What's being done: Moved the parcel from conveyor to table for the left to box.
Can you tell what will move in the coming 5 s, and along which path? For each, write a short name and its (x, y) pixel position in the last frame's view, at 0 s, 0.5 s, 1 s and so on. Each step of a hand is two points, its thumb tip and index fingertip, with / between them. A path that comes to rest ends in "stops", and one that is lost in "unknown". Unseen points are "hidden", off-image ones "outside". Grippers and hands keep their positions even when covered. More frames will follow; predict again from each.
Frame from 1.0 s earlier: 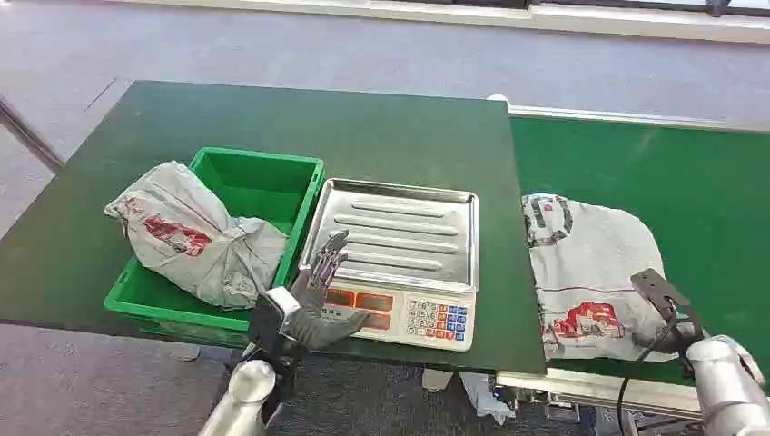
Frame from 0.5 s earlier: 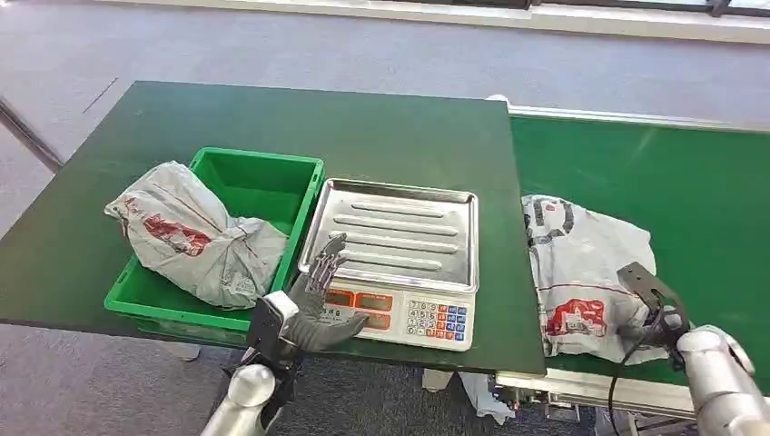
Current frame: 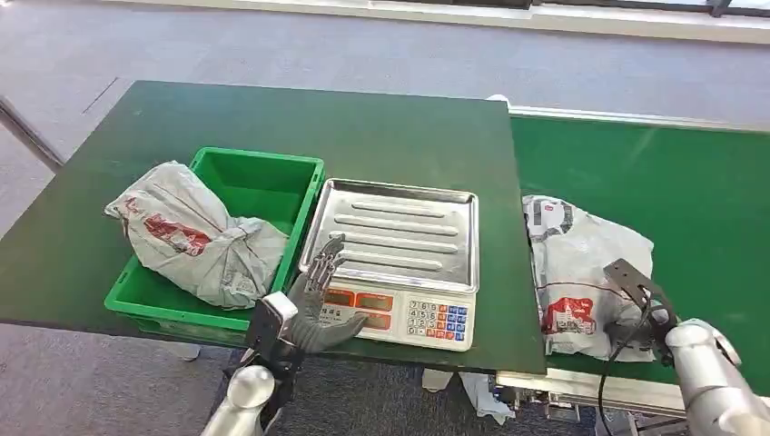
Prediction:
white SF mailer parcel: (587, 282) (609, 180) (619, 155) (610, 103) (529, 148) (430, 219) (401, 230) (395, 226) (399, 227) stops
left robot hand: (365, 316)/(344, 236) (356, 315)/(332, 237) (354, 312)/(329, 236) (348, 300)/(313, 221) (328, 289)/(280, 213) (304, 278)/(244, 209) (307, 278)/(248, 207) (317, 282)/(260, 206) (324, 284)/(270, 207) (331, 286)/(282, 206) (340, 278)/(298, 196)
right robot hand: (605, 328)/(633, 317) (623, 232)/(651, 219) (651, 197)/(681, 182) (609, 197)/(657, 176) (542, 220)/(581, 200) (474, 247)/(496, 231) (454, 264)/(477, 232) (463, 264)/(491, 206) (491, 250)/(521, 183) (498, 249)/(532, 187) (508, 246)/(547, 188)

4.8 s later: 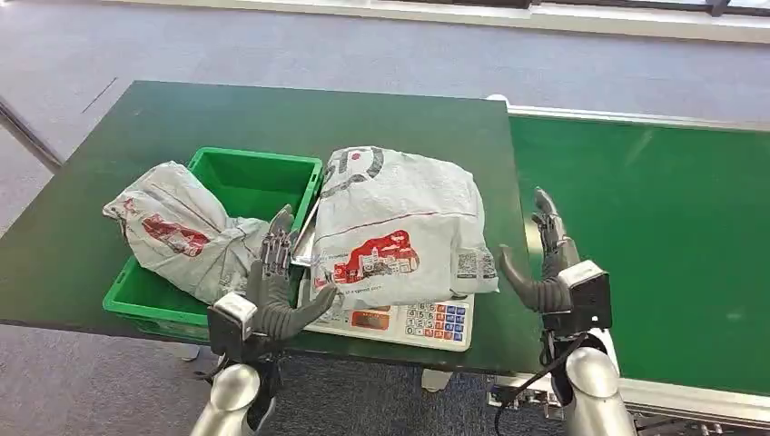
white SF mailer parcel: (401, 230) (401, 230) (401, 230) (400, 225) (399, 220) (353, 181) (306, 141) (268, 170) (230, 199) (199, 221) (198, 222)
left robot hand: (334, 287)/(289, 206) (348, 266)/(312, 181) (383, 249)/(396, 166) (401, 261)/(414, 203) (419, 272)/(432, 240) (368, 240)/(361, 206) (316, 208)/(290, 172) (300, 217)/(278, 187) (284, 226)/(266, 201) (271, 231)/(256, 210) (273, 231)/(251, 195)
right robot hand: (502, 248)/(539, 189) (517, 242)/(559, 187) (517, 242)/(562, 190) (510, 246)/(552, 192) (502, 249)/(541, 194) (510, 254)/(553, 203) (519, 259)/(564, 212) (519, 262)/(563, 214) (519, 266)/(562, 215) (519, 269)/(561, 218) (520, 273)/(562, 223)

